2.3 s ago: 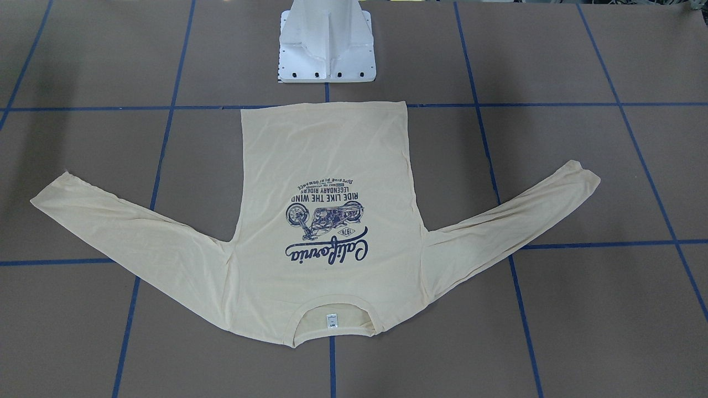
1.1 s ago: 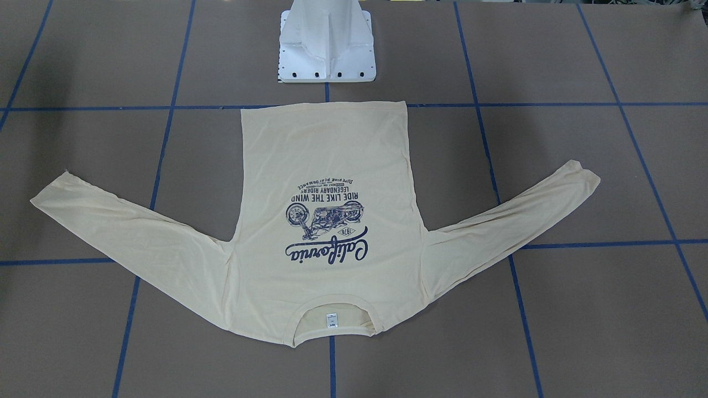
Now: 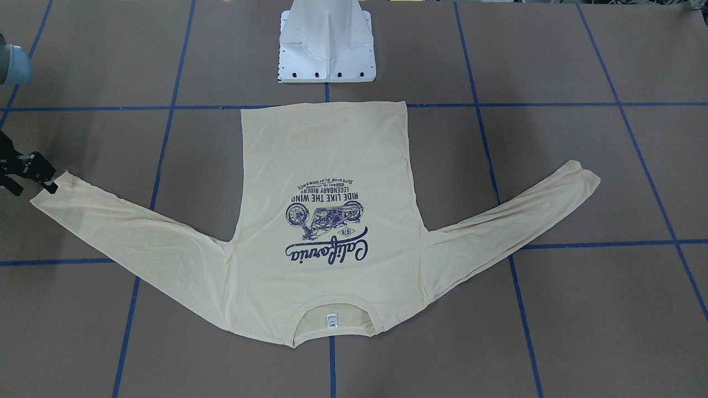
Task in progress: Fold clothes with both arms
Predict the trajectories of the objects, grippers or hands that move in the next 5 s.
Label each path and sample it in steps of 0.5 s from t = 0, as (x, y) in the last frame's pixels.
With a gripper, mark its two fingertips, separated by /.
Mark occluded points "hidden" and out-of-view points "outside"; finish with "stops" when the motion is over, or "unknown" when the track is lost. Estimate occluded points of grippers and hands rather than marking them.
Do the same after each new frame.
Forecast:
cream long-sleeve shirt: (319, 231) (319, 231) (319, 231) (319, 231) (319, 231) (319, 231) (320, 231) (323, 231) (336, 231) (348, 231) (352, 230)
robot's right gripper: (55, 192)/(21, 194) (49, 202)/(26, 203) (46, 203)/(25, 204) (46, 203)/(29, 204) (40, 203)/(36, 203) (40, 200)/(40, 200) (40, 187)/(40, 187) (80, 183)/(80, 183) (196, 188)/(196, 188) (331, 211)/(331, 211) (413, 214)/(413, 214)

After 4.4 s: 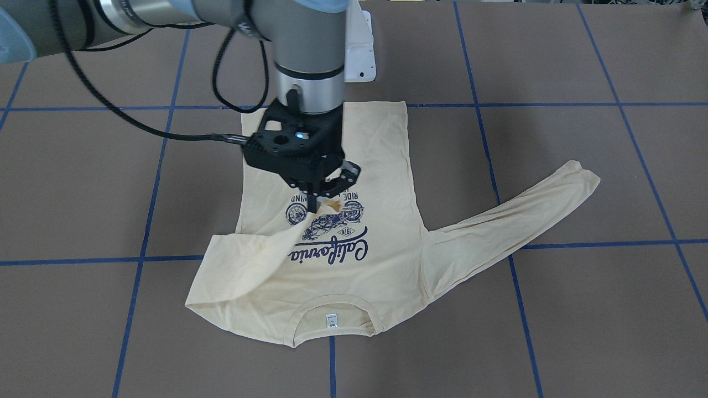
robot's left gripper: outside outside outside outside outside (703, 190)/(657, 171) (651, 178)/(611, 162) (607, 174)/(571, 163) (592, 175)/(565, 166) (583, 173)/(567, 168) (578, 168)/(577, 168)
robot's right gripper: (309, 210)/(309, 210) (405, 214)/(405, 214) (443, 218)/(443, 218) (482, 219)/(444, 208) (453, 229)/(398, 212) (333, 216)/(281, 205) (184, 182)/(131, 180) (103, 158)/(49, 160) (93, 156)/(39, 158) stops

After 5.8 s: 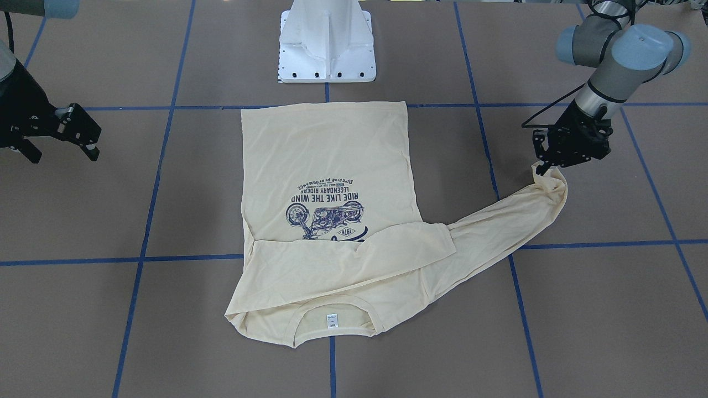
cream long-sleeve shirt: (350, 231) (347, 232) (341, 232) (336, 231) stops
robot's left gripper: (542, 172)/(541, 172) (484, 189)/(484, 189) (415, 193)/(415, 193) (337, 213)/(336, 213) (270, 207)/(269, 207) (265, 203)/(229, 205) (277, 197)/(231, 197) (343, 176)/(300, 171) (426, 139)/(387, 129) (439, 121)/(404, 114) (426, 111)/(394, 107)
robot's right gripper: (95, 157)/(41, 160) (96, 157)/(42, 160) (96, 158)/(42, 160) (96, 158)/(42, 160) (96, 158)/(42, 160) (97, 159)/(43, 161) (99, 158)/(46, 160) (158, 152)/(111, 152) (229, 130)/(189, 128) (254, 113)/(216, 110) (256, 111)/(219, 108)

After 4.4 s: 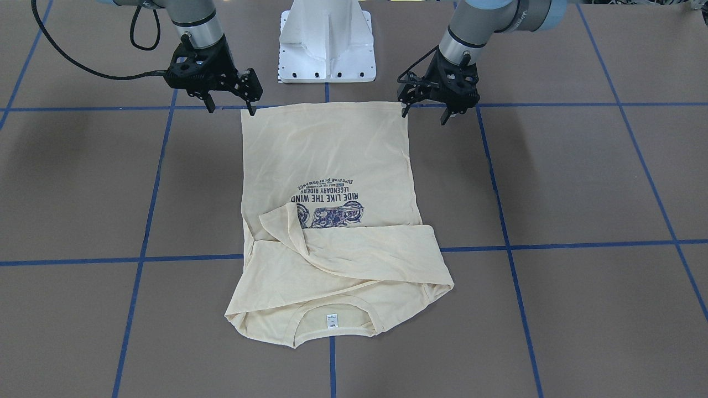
robot's left gripper: (441, 124)/(406, 117) (428, 111)/(395, 106) (418, 111)/(397, 109) (412, 109)/(399, 108) (410, 108)/(399, 107) (401, 106)/(401, 106) stops
robot's right gripper: (252, 114)/(215, 112) (256, 111)/(219, 108) (256, 110)/(219, 108) (256, 110)/(219, 108) (255, 111)/(218, 108) (255, 109)/(219, 106) (259, 109)/(225, 106) (256, 119)/(234, 117) stops

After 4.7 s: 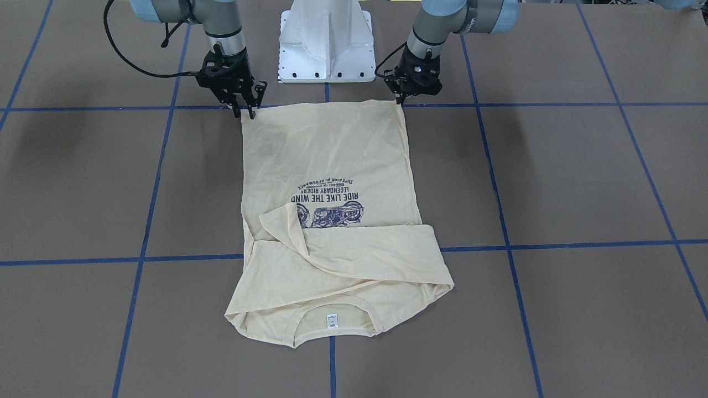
cream long-sleeve shirt: (332, 231) (332, 231) (332, 228) (329, 185) (326, 143) (328, 150) (331, 175) (332, 182) (334, 188) stops
robot's left gripper: (400, 103)/(400, 103) (400, 103)/(399, 103) (399, 103)/(399, 103) (394, 77)/(394, 77) (403, 4)/(402, 4) (402, 42)/(402, 42) (433, 109)/(433, 109) (441, 143)/(441, 143) (443, 198)/(443, 198) (448, 210)/(436, 208) (461, 190)/(422, 182)
robot's right gripper: (253, 118)/(238, 117) (253, 117)/(240, 116) (251, 113)/(250, 113) (243, 89)/(242, 89) (221, 17)/(221, 17) (231, 61)/(231, 61) (231, 123)/(230, 123) (245, 163)/(244, 163) (251, 221)/(250, 221) (254, 236)/(245, 234) (250, 232)/(211, 226)

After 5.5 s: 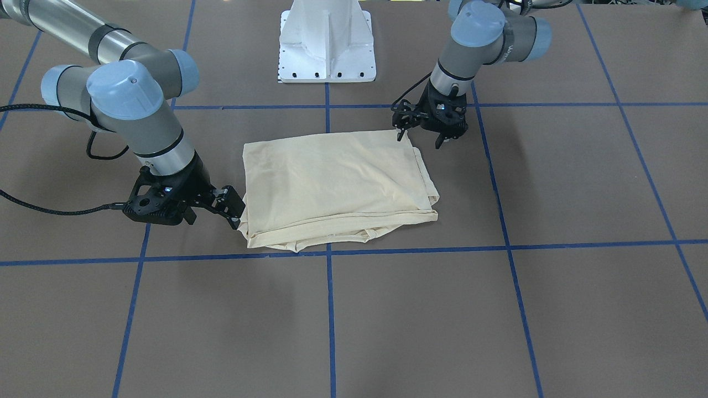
cream long-sleeve shirt: (335, 189) (335, 189) (337, 190) (341, 191) (348, 197) (380, 227) (413, 258) stops
robot's left gripper: (437, 148)/(402, 141) (422, 136)/(392, 130) (411, 135)/(395, 132) (403, 133)/(402, 132) (432, 161)/(432, 161) (484, 259)/(483, 259) (493, 328)/(492, 328) (517, 314)/(485, 304) (529, 290)/(484, 274) stops
robot's right gripper: (236, 226)/(195, 222) (235, 226)/(195, 222) (234, 226)/(194, 222) (235, 226)/(195, 222) (236, 226)/(196, 221) (238, 226)/(198, 221) (241, 225)/(200, 221) (277, 222)/(238, 216) (344, 216)/(308, 209) (357, 208)/(333, 204) (353, 208)/(338, 205)

